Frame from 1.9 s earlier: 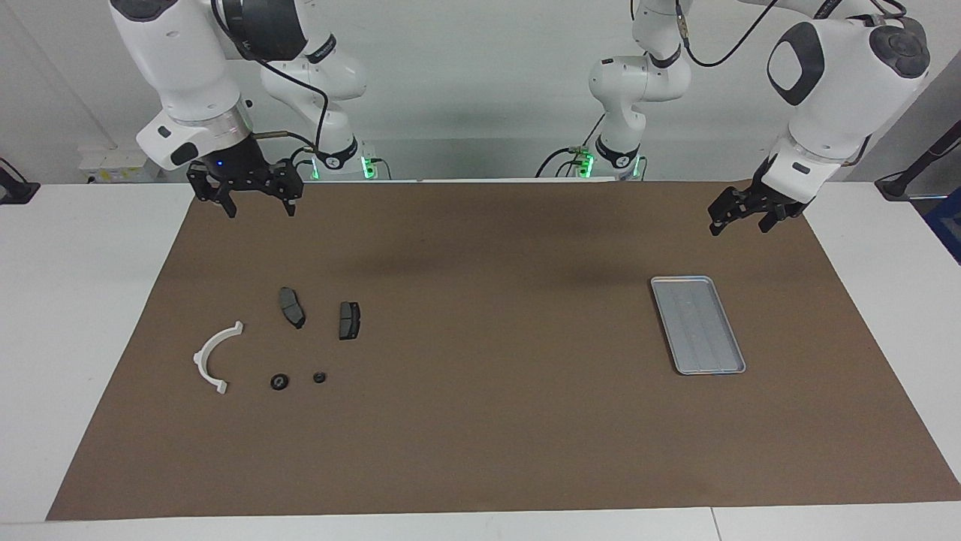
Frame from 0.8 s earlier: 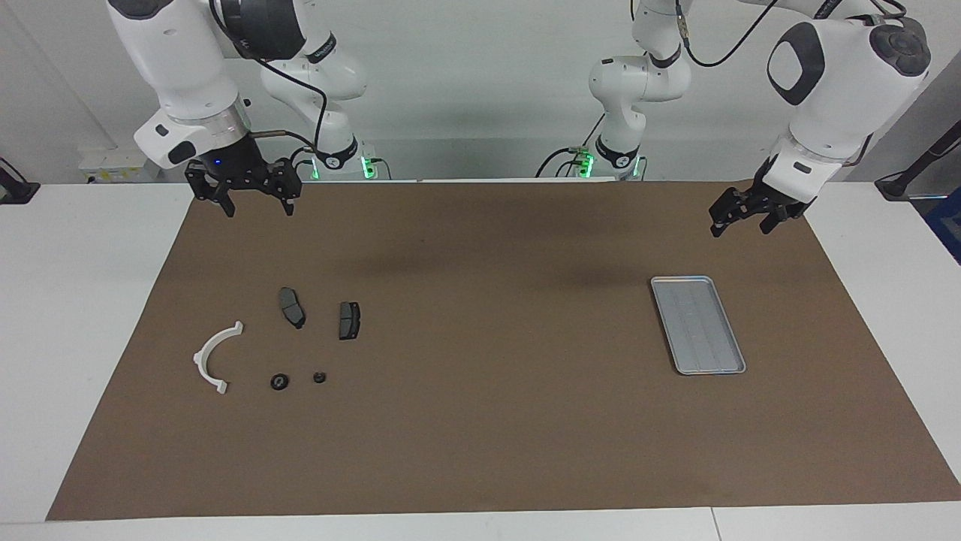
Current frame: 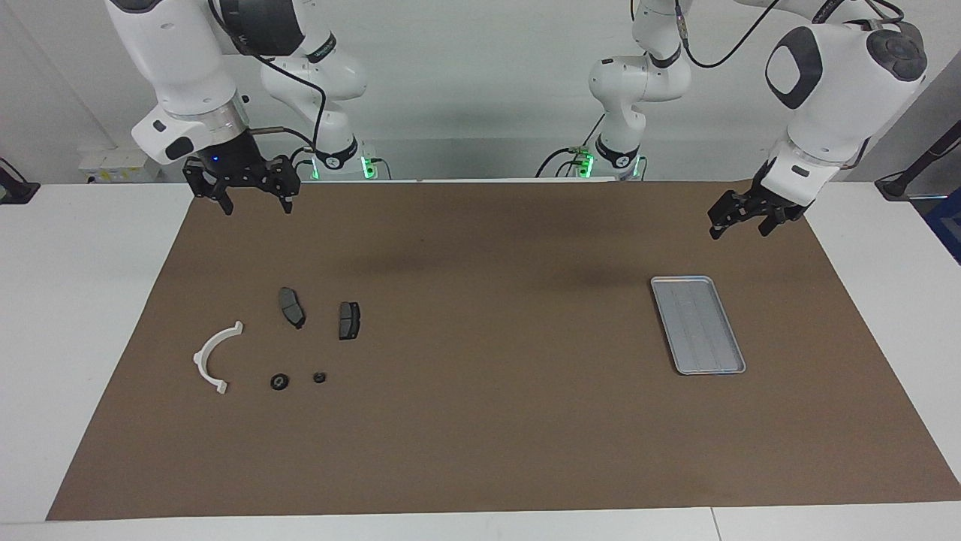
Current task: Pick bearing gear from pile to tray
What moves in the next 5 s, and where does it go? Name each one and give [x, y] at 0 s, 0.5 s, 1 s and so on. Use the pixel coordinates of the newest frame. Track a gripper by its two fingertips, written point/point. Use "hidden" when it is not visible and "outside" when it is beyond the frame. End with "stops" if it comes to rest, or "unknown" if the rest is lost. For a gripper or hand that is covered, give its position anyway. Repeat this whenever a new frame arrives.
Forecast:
robot's right gripper: [232, 211]/[287, 210] [232, 211]/[287, 210] [232, 211]/[287, 210] [233, 212]/[287, 211] [239, 237]/[292, 236] [255, 289]/[304, 290] [275, 332]/[319, 340] [291, 352]/[332, 365] [306, 365]/[344, 379] [302, 372]/[339, 386] [304, 376]/[339, 389]

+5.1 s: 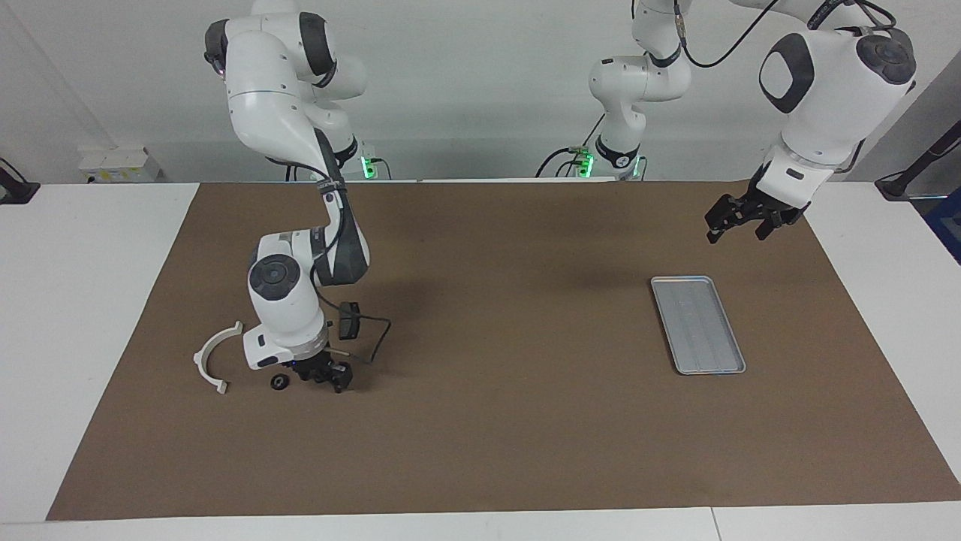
small black bearing gear: [320, 377] [320, 377] [320, 377] [321, 379] [321, 376] [319, 342] [330, 294] [386, 265] [451, 247] [508, 233] [513, 246]
robot's right gripper: [305, 377]/[338, 390] [307, 378]/[335, 388] [311, 380]/[332, 387] [316, 381]/[326, 385] [312, 375]/[322, 378] [302, 343]/[313, 347] [318, 288]/[330, 290] [377, 261]/[389, 264] [444, 243]/[455, 247] [497, 231]/[508, 235] [507, 244]/[516, 247]

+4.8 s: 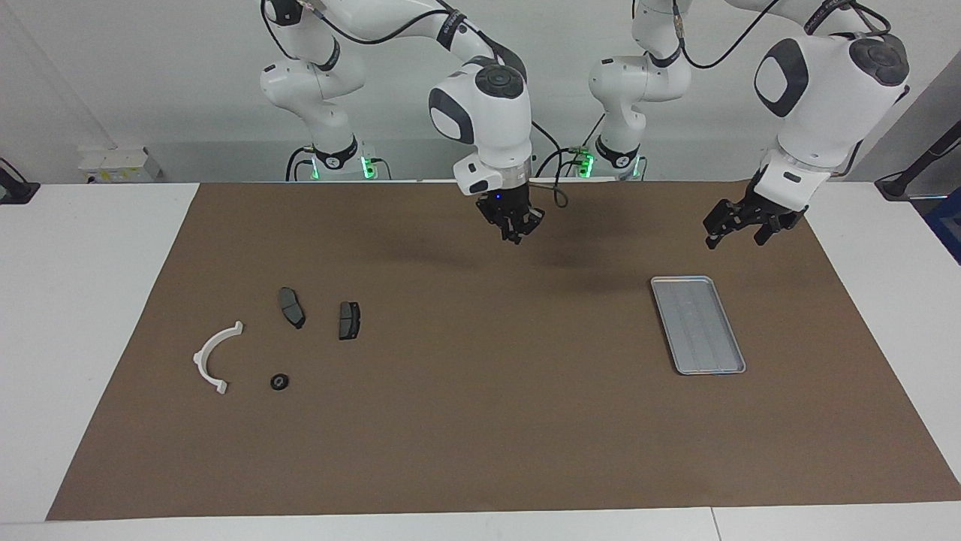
small black bearing gear: [517, 240] [507, 257] [502, 278] stops
robot's right gripper: [507, 239]/[517, 242] [500, 256]/[509, 259] [495, 278]/[504, 282] [496, 282]/[505, 285] [493, 285]/[502, 288] [485, 282]/[510, 292] [459, 277]/[498, 294] [364, 301]/[411, 311] [277, 322]/[325, 330] [253, 339]/[300, 345] [251, 337]/[297, 344]

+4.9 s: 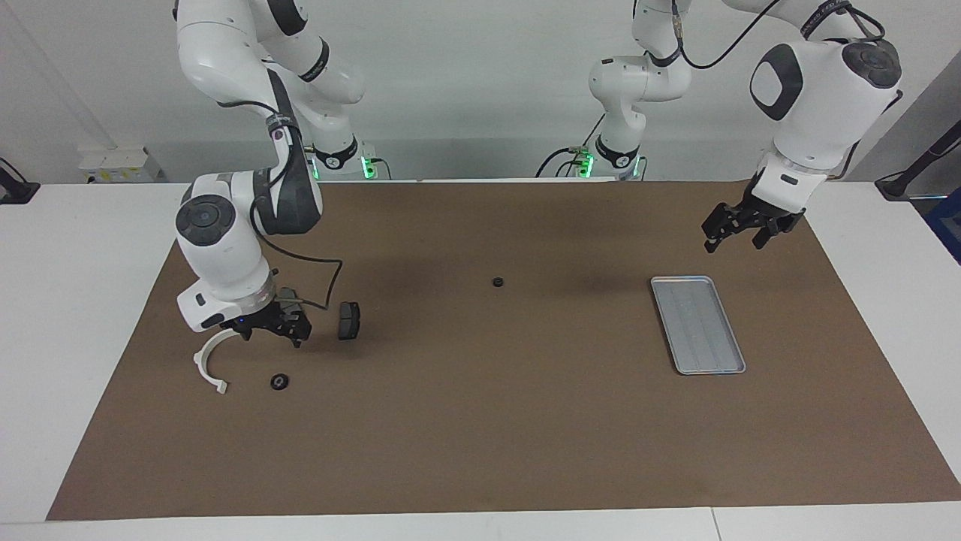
larger black bearing gear: [279, 382] [279, 382] [279, 382] [279, 382] [279, 382] [279, 382] [279, 382] [279, 382] [283, 379] [279, 371] [271, 348]
robot's left gripper: [712, 249]/[756, 244] [695, 246]/[738, 242] [610, 256]/[653, 251] [576, 266]/[617, 260] [537, 277]/[578, 271] [520, 288]/[558, 281] [509, 293]/[547, 285] [488, 291]/[525, 284] [478, 283]/[514, 277] [478, 281]/[514, 275] [484, 282]/[506, 278]
robot's right gripper: [250, 337]/[296, 344] [248, 343]/[295, 349] [247, 356]/[292, 363] [259, 368]/[300, 378] [260, 374]/[300, 384] [259, 379]/[299, 389] [267, 382]/[293, 389] [271, 382]/[286, 386] [274, 380]/[289, 384] [269, 371]/[284, 375] [260, 347]/[277, 351]

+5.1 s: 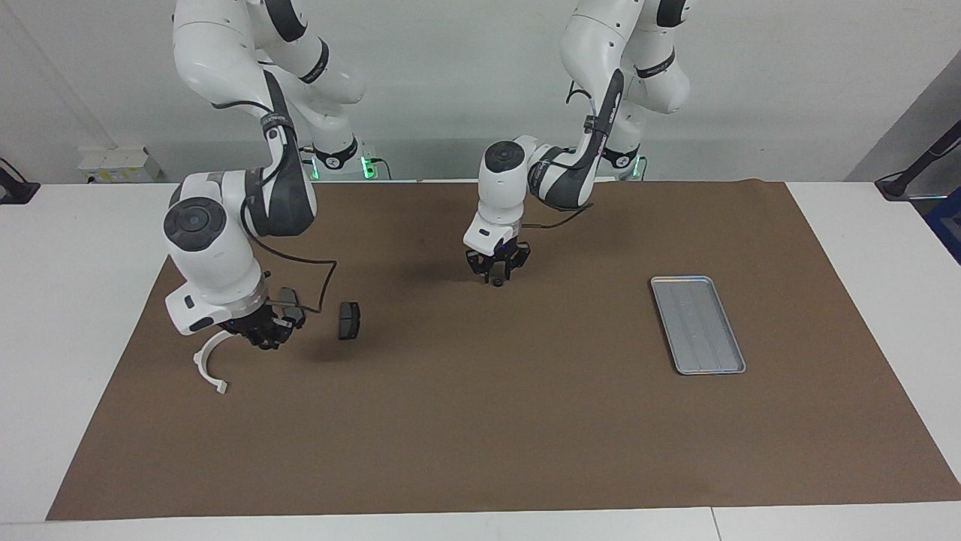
small black bearing gear: [497, 281] [497, 281] [497, 281] [498, 282] [507, 285] [577, 279] [707, 276] [732, 287] [706, 303] [691, 311] [689, 313]
larger black bearing gear: [269, 343] [264, 321] [264, 309] [266, 306] [269, 303] [291, 296] [367, 273] [462, 251] [489, 253] [497, 264] [498, 270]
robot's left gripper: [485, 282]/[505, 279] [489, 283]/[505, 281] [490, 285]/[505, 282] [492, 285]/[504, 283] [497, 288]/[506, 286] [565, 280]/[576, 278] [718, 274]/[729, 273] [729, 288]/[740, 288] [706, 303]/[716, 303] [686, 315]/[695, 315] [686, 314]/[695, 314]
robot's right gripper: [257, 342]/[275, 345] [254, 319]/[272, 323] [253, 308]/[272, 311] [256, 304]/[274, 307] [256, 302]/[275, 305] [272, 297]/[290, 300] [355, 272]/[372, 277] [458, 249]/[472, 256] [491, 252]/[504, 259] [489, 261]/[502, 267] [491, 272]/[503, 277]

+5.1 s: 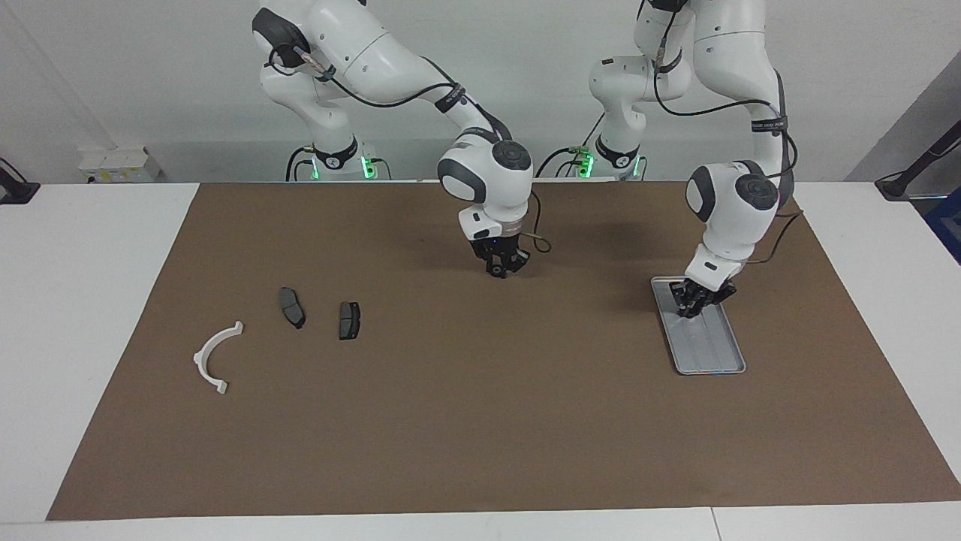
larger black bearing gear: [499, 270] [497, 270] [497, 270] [497, 270] [497, 270] [497, 270] [497, 270] [497, 270] [498, 271] [519, 275] [568, 274]
robot's left gripper: [684, 314]/[696, 313] [686, 309]/[723, 307] [612, 305]/[648, 300] [518, 279]/[553, 274] [487, 276]/[520, 270] [484, 275]/[517, 269] [483, 275]/[514, 270] [485, 276]/[511, 272] [491, 278]/[504, 275] [506, 282]/[519, 280] [626, 283]/[641, 281]
robot's right gripper: [490, 272]/[503, 277] [470, 275]/[503, 291] [448, 284]/[487, 299] [405, 289]/[451, 295] [350, 296]/[401, 289] [281, 280]/[335, 269] [240, 240]/[295, 233] [230, 213]/[286, 209] [227, 216]/[283, 212] [223, 224]/[280, 221] [233, 226]/[288, 221]

